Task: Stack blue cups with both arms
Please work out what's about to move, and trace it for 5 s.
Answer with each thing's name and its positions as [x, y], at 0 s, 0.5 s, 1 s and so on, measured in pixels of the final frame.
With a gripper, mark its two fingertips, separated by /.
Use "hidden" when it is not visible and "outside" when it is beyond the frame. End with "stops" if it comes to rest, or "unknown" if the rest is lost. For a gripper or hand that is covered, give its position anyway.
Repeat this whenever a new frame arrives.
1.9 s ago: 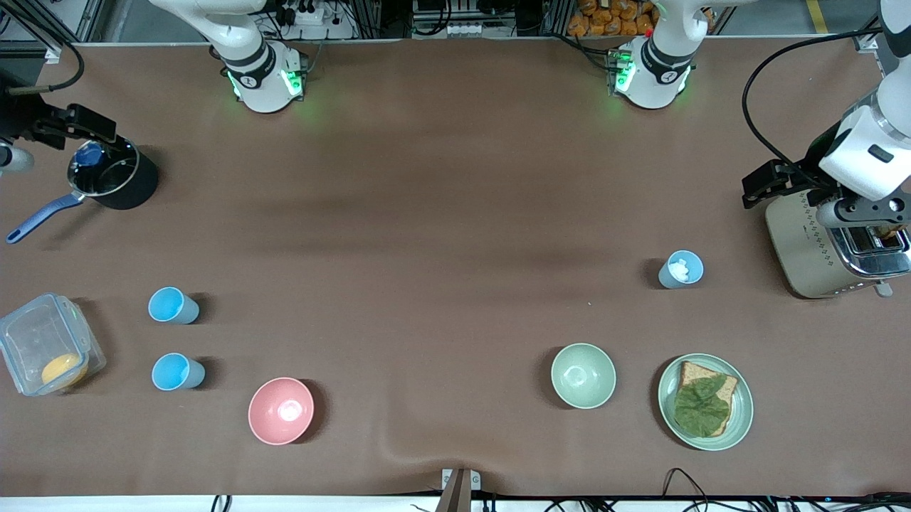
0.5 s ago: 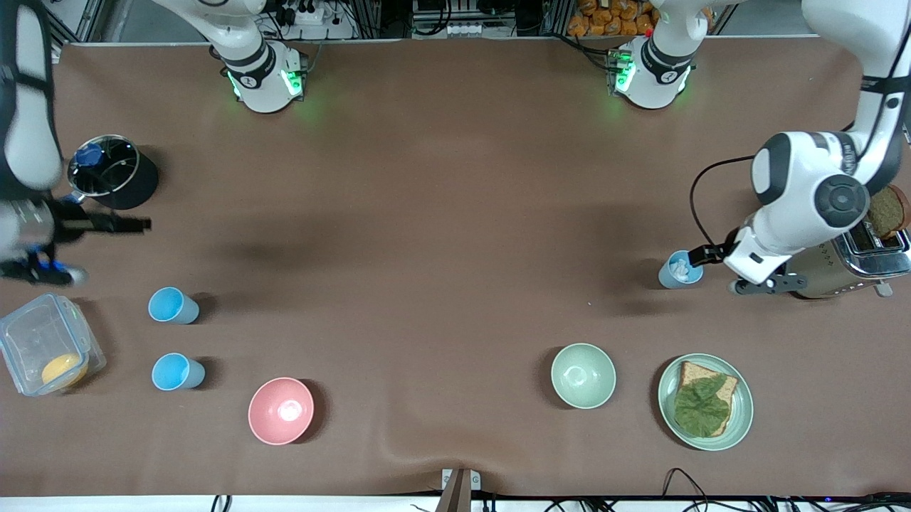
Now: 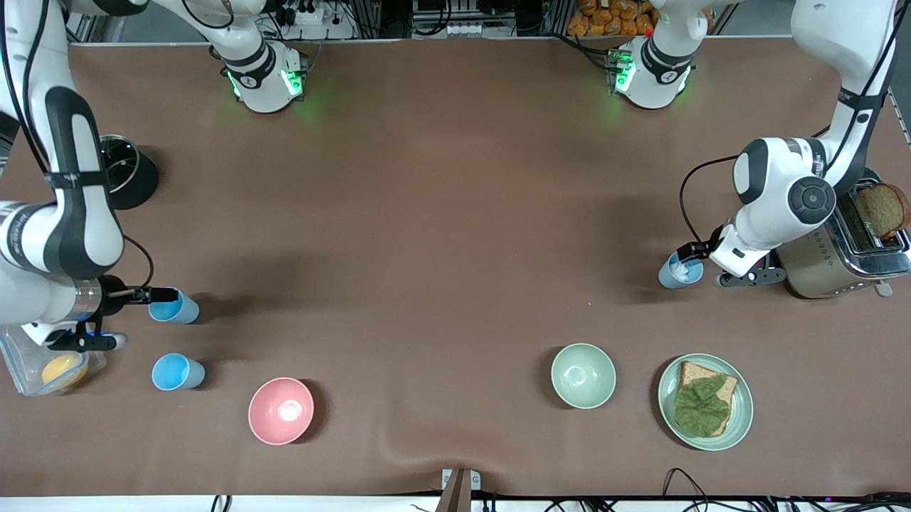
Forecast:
blue cup with white contents: [680, 269] [674, 269] [572, 258] [477, 225] [444, 223] [439, 226] stops
empty blue cup: [172, 306] [175, 306] [176, 306] [209, 295] [216, 268] [262, 248] [327, 231] [391, 214] [410, 216] [426, 219] [437, 220]
robot's left gripper: [683, 260]/[719, 256] [682, 267]/[689, 267] [594, 266]/[595, 266] [479, 219]/[481, 219] [456, 227]/[462, 227] [446, 231]/[481, 230] [513, 211]/[561, 198] [630, 207]/[685, 196] [698, 208]/[754, 199] [745, 214]/[803, 207] [739, 212]/[797, 207]
robot's right gripper: [134, 295]/[174, 295] [122, 312]/[159, 305] [157, 315]/[171, 311] [203, 296]/[204, 296] [225, 271]/[225, 271] [194, 215]/[195, 215] [304, 211]/[305, 211] [380, 208]/[381, 208] [419, 216]/[420, 216] stops

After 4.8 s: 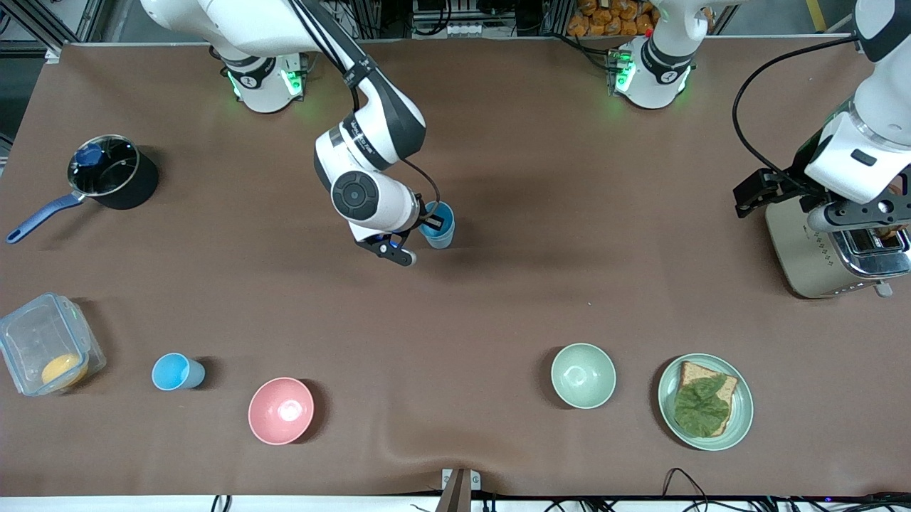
robot's left gripper: [741, 213]/[799, 207] [737, 211]/[796, 206] [738, 209]/[797, 204] [735, 206]/[794, 201] [731, 205]/[789, 200] [726, 204]/[784, 200] [726, 204]/[784, 200] [721, 203]/[778, 199] stops
robot's right gripper: [425, 216]/[427, 217] [416, 217]/[424, 221] [374, 215]/[408, 232] [274, 219]/[316, 230] [181, 220]/[224, 227] [108, 207]/[159, 206] [71, 207]/[128, 202] [63, 196]/[120, 192] [34, 175]/[92, 174] stops

